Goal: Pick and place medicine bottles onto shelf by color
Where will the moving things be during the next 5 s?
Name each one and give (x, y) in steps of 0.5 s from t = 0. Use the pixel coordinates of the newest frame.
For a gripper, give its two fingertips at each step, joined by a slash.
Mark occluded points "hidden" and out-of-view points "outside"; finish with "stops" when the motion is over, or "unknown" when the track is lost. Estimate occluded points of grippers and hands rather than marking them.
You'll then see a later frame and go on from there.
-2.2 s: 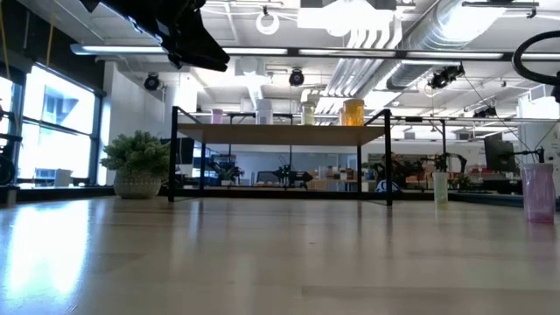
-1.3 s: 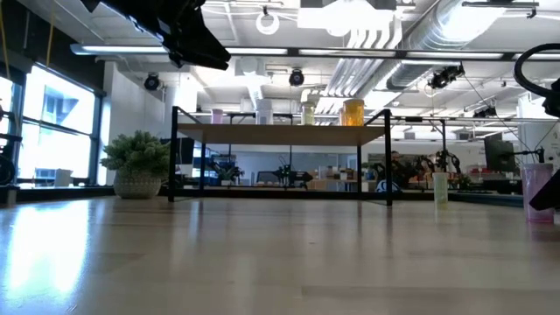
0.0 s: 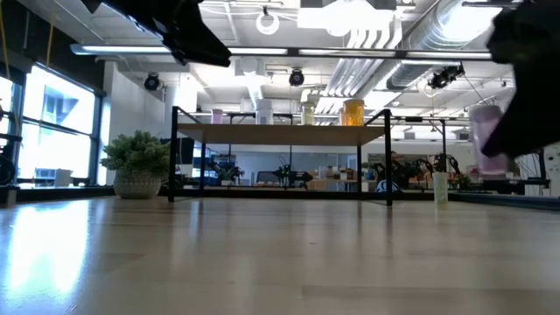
pink medicine bottle: (489, 140) (401, 106) (327, 79) (311, 80) (306, 79) (300, 74) (298, 73) (298, 73) (296, 80) (275, 79) (241, 83)
robot's left gripper: (230, 63)/(230, 56) (233, 58)/(228, 48) (265, 60)/(262, 50) (293, 57)/(294, 46) (304, 66)/(306, 54) (304, 66)/(308, 54) (306, 63)/(307, 55) (306, 62)/(307, 57) (302, 67)/(304, 63) (281, 64)/(284, 60) (247, 76)/(252, 74)
robot's right gripper: (482, 157)/(487, 162) (371, 91)/(376, 98) (320, 90)/(325, 96) (306, 91)/(311, 96) (299, 85)/(304, 90) (293, 78)/(298, 83) (293, 78)/(298, 83) (293, 77)/(298, 83) (296, 80)/(306, 91) (311, 65)/(321, 78) (318, 75)/(327, 86)

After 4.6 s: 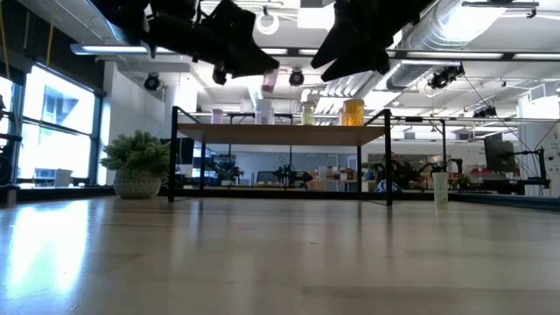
pink medicine bottle: (270, 78) (234, 85) (216, 98) (215, 103) (215, 109) stops
robot's left gripper: (274, 69)/(278, 65) (236, 75)/(241, 72) (216, 90)/(222, 88) (203, 90)/(211, 88) (212, 96)/(220, 96) (213, 105)/(221, 106) (213, 106)/(221, 106) (212, 106)/(224, 107) (212, 104)/(225, 105) (208, 101)/(221, 103) (211, 99)/(224, 101)

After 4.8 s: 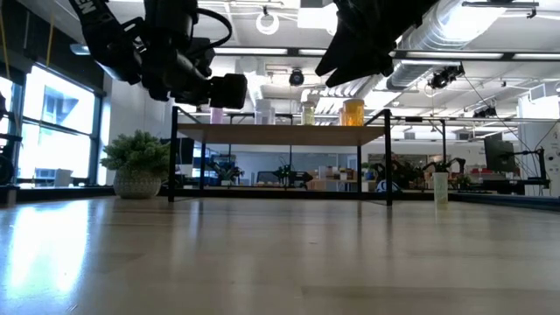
robot's left gripper: (210, 100)/(223, 102) (208, 96)/(221, 99) (211, 85)/(224, 86) (218, 43)/(229, 43) (227, 52)/(228, 52) (232, 69)/(232, 69) (238, 65)/(238, 65) (243, 83)/(244, 83) (236, 99)/(236, 99) (234, 113)/(234, 113) (223, 115)/(223, 115)

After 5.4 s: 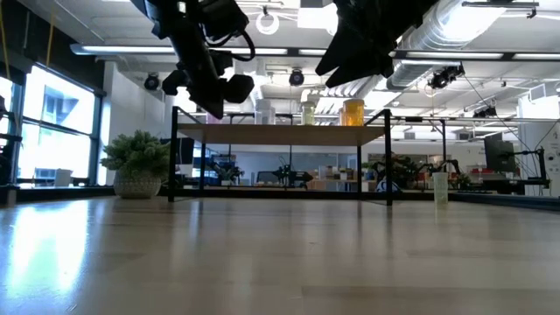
robot's left gripper: (221, 116)/(221, 116) (220, 117)/(220, 117) (229, 98)/(229, 98) (229, 70)/(229, 70) (225, 68)/(225, 67) (210, 48)/(210, 48) (204, 31)/(204, 31) (204, 38)/(204, 38) stops
robot's right gripper: (318, 75)/(327, 86) (318, 75)/(327, 86) (318, 73)/(327, 84) (328, 52)/(337, 61) (352, 55)/(362, 55) (412, 88)/(425, 84) (444, 117)/(463, 116) (456, 159)/(479, 158) (440, 164)/(459, 164) (440, 134)/(460, 137) (432, 134)/(454, 142)

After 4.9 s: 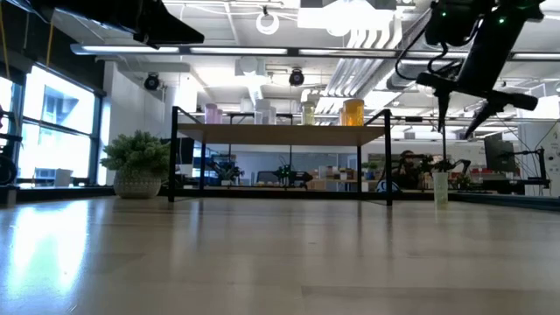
pale yellow medicine bottle: (441, 188) (441, 188) (441, 188) (441, 188) (443, 188) (446, 188) (435, 157) (421, 119) (404, 75) (375, 55) (340, 54)
robot's left gripper: (204, 39)/(204, 38) (201, 51)/(201, 51) (200, 52)/(201, 52) (200, 52)/(201, 52) (199, 55)/(200, 55) (198, 59)/(198, 59) stops
robot's right gripper: (440, 133)/(463, 140) (433, 153)/(455, 159) (431, 166)/(454, 170) (431, 172)/(453, 176) (430, 180)/(453, 183) (437, 181)/(451, 183) (439, 171)/(452, 173) (420, 119)/(430, 122) (400, 63)/(409, 67) (374, 48)/(381, 52) (339, 40)/(347, 46)

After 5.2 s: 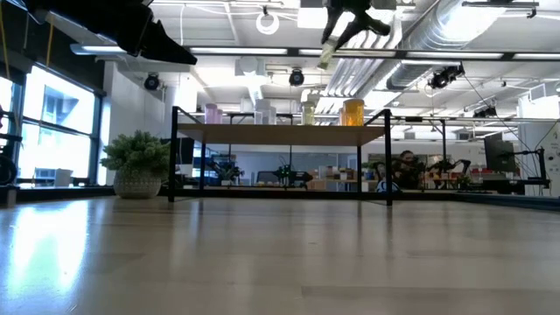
pale yellow medicine bottle: (326, 55) (320, 79) (313, 102) (311, 107) stops
robot's right gripper: (325, 45)/(333, 50) (311, 72)/(320, 77) (308, 97)/(317, 100) (306, 103)/(315, 106) (304, 104)/(317, 108) (297, 102)/(311, 107) (304, 104)/(318, 108) (304, 102)/(318, 107) (308, 102)/(322, 106) (309, 97)/(323, 101) (308, 93)/(321, 97)

